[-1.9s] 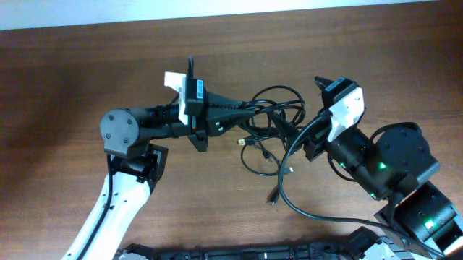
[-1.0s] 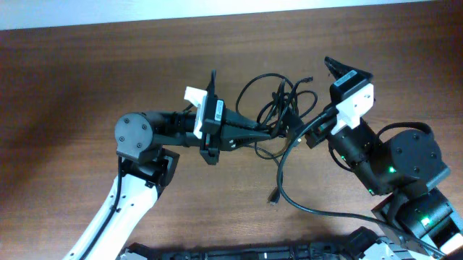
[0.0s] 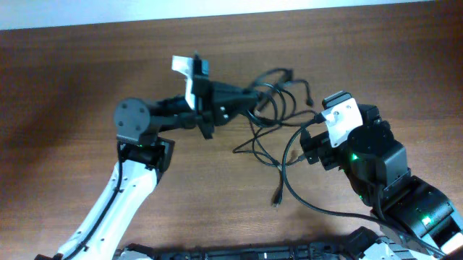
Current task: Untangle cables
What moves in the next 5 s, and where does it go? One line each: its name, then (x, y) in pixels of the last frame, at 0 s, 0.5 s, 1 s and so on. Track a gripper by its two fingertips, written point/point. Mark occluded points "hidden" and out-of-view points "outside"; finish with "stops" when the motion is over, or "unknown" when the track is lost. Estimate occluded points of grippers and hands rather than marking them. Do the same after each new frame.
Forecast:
black cable: (273, 95) (263, 82) (270, 86) (255, 80) (255, 65) (259, 61) (264, 63) (266, 68) (266, 74) (262, 80) (253, 77)
black cable: (275, 108) (266, 99) (269, 104) (260, 99) (259, 88) (262, 84) (264, 86) (267, 93) (269, 105) (266, 116) (251, 119)
black cable: (266, 146) (260, 143) (260, 142) (256, 140) (255, 137) (256, 136) (257, 136) (256, 137) (257, 141) (258, 145) (252, 149)
robot's left gripper: (255, 94)/(255, 94) (244, 79)/(244, 79) (259, 93)/(259, 93) (235, 79)/(235, 80) (223, 56)/(223, 56) (242, 56)/(242, 56) (248, 60)/(248, 60) (256, 67)/(256, 67) (253, 65)/(253, 65) (245, 57)/(245, 57) (243, 54)/(243, 54)
robot's right gripper: (303, 126)/(347, 105) (265, 114)/(301, 94) (280, 102)/(322, 95) (321, 112)/(369, 111) (271, 113)/(298, 108) (261, 99)/(273, 100) (270, 87)/(283, 90) (279, 97)/(281, 98) (294, 113)/(294, 113) (298, 128)/(306, 123) (316, 139)/(352, 122)

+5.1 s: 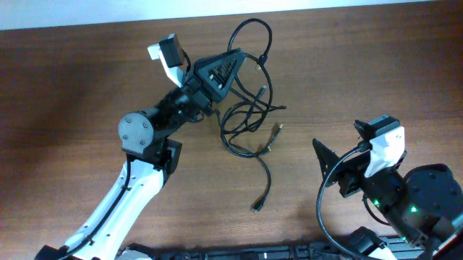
black cable: (252, 76) (236, 81) (221, 85) (221, 85) (221, 85) (221, 85) (221, 85) (218, 85) (212, 82) (204, 87) (204, 92)
black cable: (247, 119) (241, 121) (234, 123) (234, 123) (234, 123) (234, 123) (234, 123) (232, 122) (229, 117) (219, 113) (216, 115)
black cable: (250, 149) (246, 149) (242, 148) (242, 148) (242, 148) (242, 148) (242, 148) (240, 148) (239, 144) stops
robot's left gripper: (242, 53)/(242, 53) (162, 65)/(173, 53) (141, 122)/(169, 99) (145, 128)/(177, 113) (145, 128)/(177, 112) (152, 127)/(184, 114) (156, 117)/(190, 110) (161, 117)/(194, 110) (204, 119)/(228, 136) (223, 113)/(244, 142) (236, 122)/(238, 125)
robot's right gripper: (315, 140)/(353, 123) (315, 145)/(352, 129) (288, 126)/(328, 126) (228, 110)/(252, 115) (232, 116)/(257, 120) (237, 111)/(262, 117) (242, 104)/(265, 109) (221, 113)/(236, 114) (222, 93)/(222, 93) (221, 84)/(221, 84) (217, 86)/(217, 86)

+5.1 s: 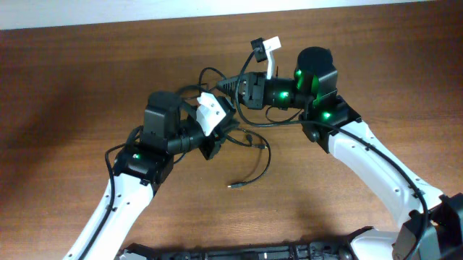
black cable: (204, 92) (190, 101) (154, 87) (132, 77) (103, 82) (56, 97) (17, 143) (12, 167) (16, 177) stops
black cable: (216, 116) (221, 130) (212, 126) (200, 132) (187, 143) (170, 155) stops
black cable: (239, 144) (246, 150) (239, 145) (234, 146) (227, 154) (217, 168) stops
robot's left gripper: (237, 122)/(237, 122) (231, 114)/(231, 114) (198, 73)/(198, 73) (143, 51)/(145, 52) outside outside outside outside (17, 106)/(46, 87) (169, 103)/(180, 128) (193, 155)/(194, 162)
robot's right gripper: (218, 85)/(218, 85) (250, 87)/(261, 83) (256, 131)/(281, 123) (268, 124)/(298, 118) (268, 123)/(298, 117) (268, 123)/(298, 117) (268, 124)/(299, 118) (268, 124)/(299, 118) (268, 125)/(299, 119) (272, 127)/(304, 121) (283, 121)/(316, 117)

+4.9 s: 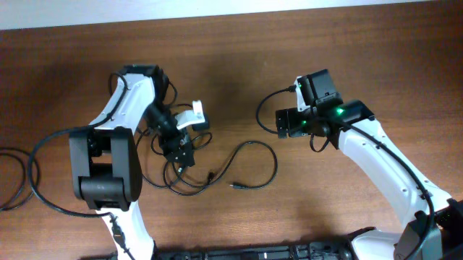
black cable: (170, 155) (165, 124) (149, 48) (67, 64) (41, 109) (38, 118) stops
black cable: (217, 168) (221, 158) (228, 134) stops
robot's left gripper: (190, 143)/(194, 164) (192, 115)/(192, 115) outside outside outside (15, 108)/(51, 95) outside/(32, 54) (134, 70)/(165, 77) (172, 89)/(198, 99) (175, 95)/(200, 105) (179, 101)/(200, 109)
robot's right gripper: (278, 123)/(311, 118) (284, 121)/(317, 117) (284, 123)/(317, 120) (283, 128)/(315, 125) (283, 128)/(316, 125) (283, 127)/(315, 124) (281, 128)/(313, 125) (280, 128)/(312, 125) (281, 131)/(313, 127) (281, 131)/(313, 127) (276, 131)/(307, 130)

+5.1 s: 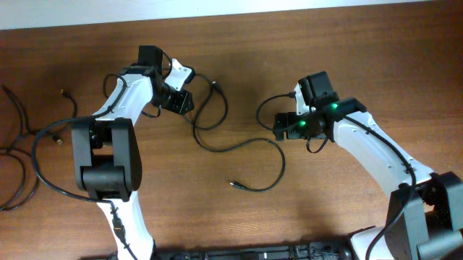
black cable: (226, 131) (219, 104) (98, 50) (80, 60) (94, 88) (104, 109) stops
robot's left gripper: (185, 103)/(194, 107) (179, 72)/(179, 72) outside (37, 28)/(37, 28) (70, 82)/(105, 74) (48, 54)/(96, 46) (116, 78)/(159, 80) stops
robot's right gripper: (274, 130)/(305, 129) (271, 131)/(301, 130) (267, 132)/(295, 131) (266, 131)/(295, 131) (266, 131)/(294, 130) (269, 130)/(299, 129) (318, 142)/(356, 131) (318, 146)/(356, 136) (342, 132)/(383, 126) (321, 140)/(362, 129) (331, 139)/(370, 138)

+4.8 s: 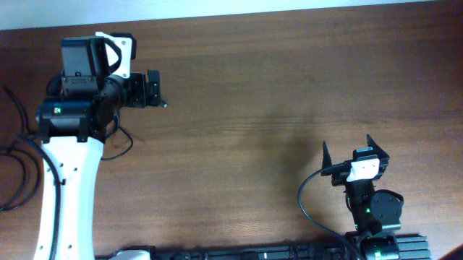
robot's left gripper: (117, 79)/(159, 80) (117, 79)/(159, 80) (117, 79)/(159, 80) (113, 80)/(156, 83) (119, 107)/(164, 113) (130, 143)/(171, 149) (129, 152)/(169, 155) stops
robot's right gripper: (325, 142)/(365, 136) (332, 139)/(371, 138) stops

